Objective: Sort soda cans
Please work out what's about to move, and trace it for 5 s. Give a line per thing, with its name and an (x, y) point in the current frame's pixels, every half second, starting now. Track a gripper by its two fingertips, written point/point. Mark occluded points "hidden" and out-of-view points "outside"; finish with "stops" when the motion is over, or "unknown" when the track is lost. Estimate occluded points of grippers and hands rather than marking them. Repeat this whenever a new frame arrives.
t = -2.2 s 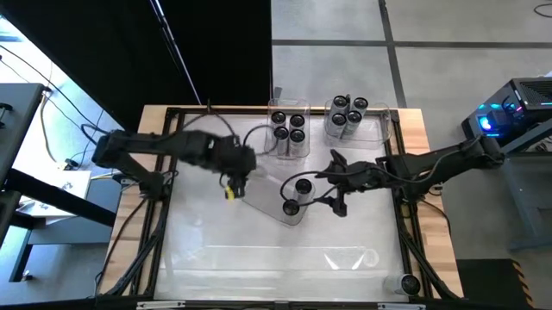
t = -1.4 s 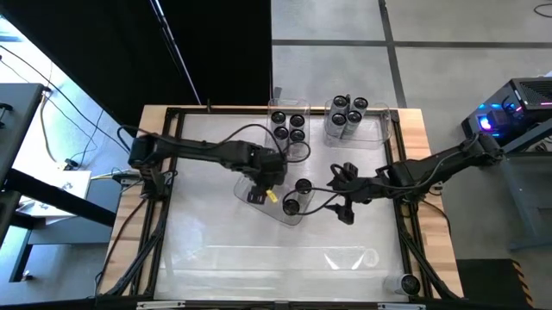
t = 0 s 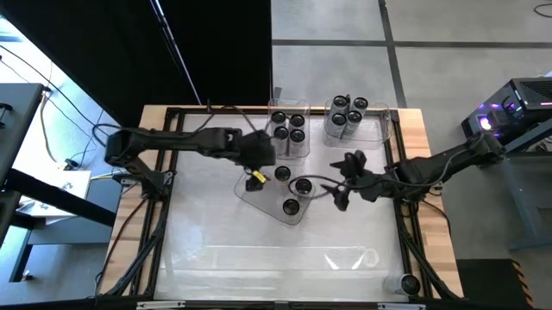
silver soda can: (402, 284) (402, 284) hidden hidden hidden hidden hidden hidden (321, 258) (274, 230) (258, 191)
robot's left gripper: (270, 161)/(269, 179) (266, 149)/(268, 169) (268, 159)/(270, 179) (268, 157)/(271, 177) (267, 157)/(270, 177) (267, 157)/(270, 177) (267, 157)/(270, 177) (265, 155)/(268, 175) (243, 154)/(248, 174) (234, 171)/(239, 191) (225, 175)/(232, 195)
robot's right gripper: (320, 186)/(328, 167) (328, 209)/(338, 191) (345, 261)/(355, 242) (381, 274)/(398, 259) (395, 282)/(413, 269) (396, 290)/(408, 271) (402, 303)/(413, 282) (393, 296)/(401, 282) (334, 262)/(338, 247) (286, 236)/(287, 219) (273, 199)/(277, 185)

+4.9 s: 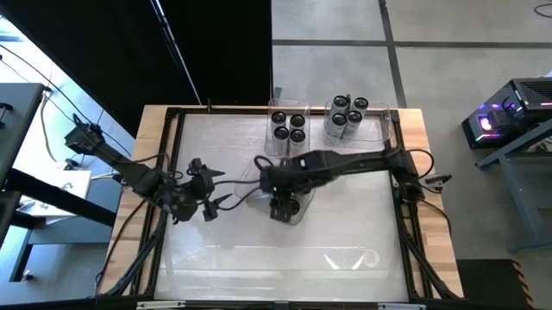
silver soda can: (257, 190) (260, 191) (263, 193) hidden hidden hidden hidden hidden hidden hidden (275, 203)
robot's left gripper: (225, 173)/(232, 193) (236, 184)/(242, 203) (243, 188)/(249, 207) (249, 188)/(255, 206) (251, 186)/(257, 204) (256, 186)/(261, 204) (257, 187)/(262, 205) (257, 187)/(261, 205) (255, 186)/(260, 205) (252, 181)/(257, 197) (256, 171)/(262, 185)
robot's right gripper: (271, 204)/(274, 189) (280, 200)/(284, 186) (277, 206)/(279, 192) (274, 208)/(277, 195) (275, 209)/(277, 196) (275, 210)/(278, 196) (274, 210)/(277, 196) (274, 213)/(275, 196) (271, 212)/(273, 194) (278, 182)/(281, 161) (295, 167)/(301, 148)

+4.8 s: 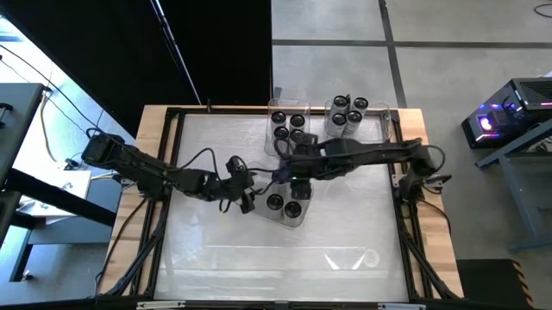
silver soda can: (279, 181) (279, 181) (280, 181) (285, 184) (286, 184) (286, 184) (285, 183) (282, 180) (266, 180) (259, 175) (259, 164)
silver soda can: (275, 203) (275, 203) (275, 203) (276, 203) (276, 202) (276, 202) (273, 199) (268, 194) (248, 188) (240, 178) (240, 168)
silver soda can: (303, 191) (303, 191) (303, 191) (303, 191) (303, 191) (303, 191) (300, 191) (296, 190) (276, 192) (266, 189) (265, 179)
silver soda can: (292, 211) (292, 211) (292, 211) (292, 210) (292, 210) (292, 210) (288, 208) (281, 206) (255, 203) (243, 194) (241, 183)
clear plastic bin: (273, 194) (273, 194) (273, 194) (275, 192) (275, 192) (275, 192) (273, 189) (270, 184) (255, 181) (249, 174) (249, 162)
robot's left gripper: (257, 175)/(262, 189) (262, 166)/(267, 179) (265, 160)/(271, 173) (275, 165)/(279, 179) (268, 156)/(274, 170) (244, 193)/(248, 208) (238, 196)/(244, 204) (233, 179)/(238, 183) (220, 171)/(223, 174) (214, 158)/(214, 158) (205, 154)/(205, 154)
robot's right gripper: (289, 176)/(292, 155) (291, 173)/(294, 154) (278, 175)/(282, 158) (290, 176)/(295, 158) (314, 197)/(318, 180) (324, 190)/(332, 177) (320, 180)/(326, 173) (310, 190)/(312, 186) (287, 198)/(289, 194) (276, 197)/(279, 192) (277, 184)/(280, 180)

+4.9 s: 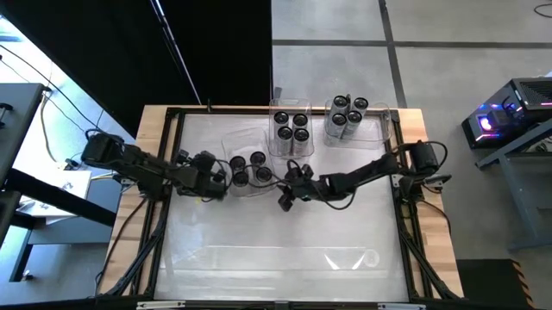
silver soda can: (259, 164) (259, 164) (258, 164) (257, 164) (256, 158) (256, 157) (256, 156) (255, 148) (254, 138) stops
silver soda can: (240, 168) (240, 168) (239, 167) (239, 166) (238, 159) (238, 158) (238, 157) (238, 149) (237, 138) stops
silver soda can: (265, 179) (265, 179) (263, 179) (261, 178) (260, 173) (260, 171) (260, 170) (259, 162) (257, 151) stops
silver soda can: (241, 183) (241, 183) (241, 182) (239, 181) (237, 174) (237, 173) (237, 172) (237, 163) (235, 151) stops
clear plastic bin: (249, 162) (249, 162) (249, 162) (248, 161) (248, 155) (248, 154) (248, 153) (247, 144) (247, 135) stops
robot's left gripper: (207, 152)/(207, 152) (211, 174)/(211, 174) (228, 201)/(228, 201) (230, 183)/(230, 183) (228, 172)/(228, 172) (219, 174)/(219, 174) (235, 196)/(235, 196) (239, 179)/(239, 179) (237, 168)/(237, 168) (239, 176)/(239, 176) (244, 185)/(244, 185)
robot's right gripper: (276, 184)/(280, 181) (285, 190)/(288, 186) (275, 185)/(278, 181) (273, 188)/(276, 184) (271, 182)/(274, 178) (279, 178)/(282, 174) (292, 199)/(294, 195) (301, 205)/(303, 200) (303, 205)/(305, 200) (319, 183)/(323, 179) (320, 153)/(327, 147)

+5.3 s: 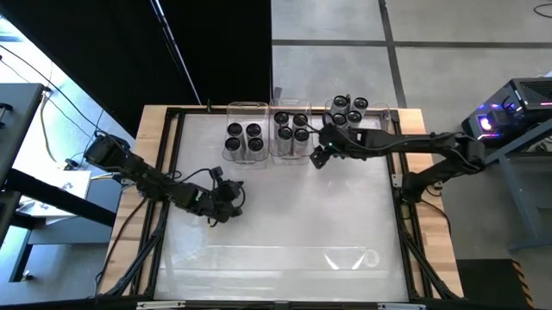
clear plastic bin: (357, 124) (357, 124) (357, 124) (357, 126) (357, 132) (356, 137) (356, 144) (355, 154) stops
silver soda can: (336, 110) (336, 110) (336, 110) (336, 113) (335, 120) (334, 127) (333, 135) (332, 147) stops
silver soda can: (356, 112) (356, 112) (356, 112) (356, 114) (355, 121) (354, 127) (353, 135) (352, 145) stops
silver soda can: (336, 127) (336, 127) (336, 127) (335, 129) (335, 136) (335, 143) (335, 152) (335, 164) stops
silver soda can: (351, 125) (351, 125) (351, 125) (351, 127) (351, 134) (350, 140) (350, 148) (350, 160) stops
robot's left gripper: (243, 182)/(243, 182) (243, 187)/(243, 187) (243, 194)/(243, 194) stops
robot's right gripper: (314, 149)/(323, 142) (340, 155)/(346, 144) (341, 149)/(345, 138) (339, 151)/(343, 140) (338, 155)/(342, 144) (341, 163)/(345, 153) (342, 179)/(346, 168) (341, 192)/(345, 182) (326, 197)/(331, 186) (321, 189)/(327, 178) (323, 182)/(330, 174)

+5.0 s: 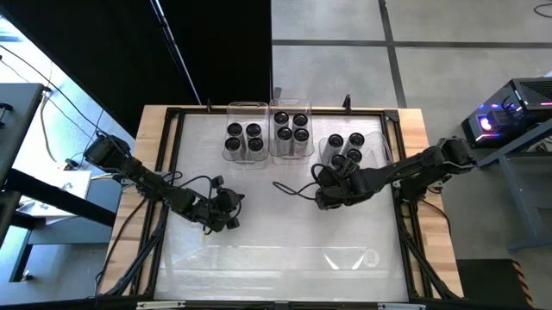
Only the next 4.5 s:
clear plastic bin: (355, 156) (351, 160) (345, 176) (346, 183) (347, 184) (347, 184) (347, 184) (345, 185) (335, 191) (328, 195)
silver soda can: (332, 149) (328, 152) (320, 176) (322, 186) (323, 189) (323, 189) (323, 189) (321, 189) (317, 203) (314, 211)
silver soda can: (352, 147) (348, 152) (340, 170) (340, 177) (340, 178) (340, 178) (340, 178) (338, 180) (325, 187) (318, 193)
silver soda can: (335, 166) (330, 171) (328, 192) (336, 204) (337, 206) hidden hidden hidden hidden hidden
silver soda can: (350, 162) (346, 166) (342, 185) (346, 192) (347, 194) (347, 194) (347, 194) (347, 194) (339, 197) (335, 200)
robot's right gripper: (323, 182)/(330, 174) (321, 182)/(322, 181) (323, 210)/(323, 209) (334, 226)/(334, 222) (312, 242)/(313, 231) (308, 228)/(310, 214) (315, 219)/(320, 206) (314, 215)/(316, 210) (319, 224)/(319, 223) (326, 234)/(326, 234)

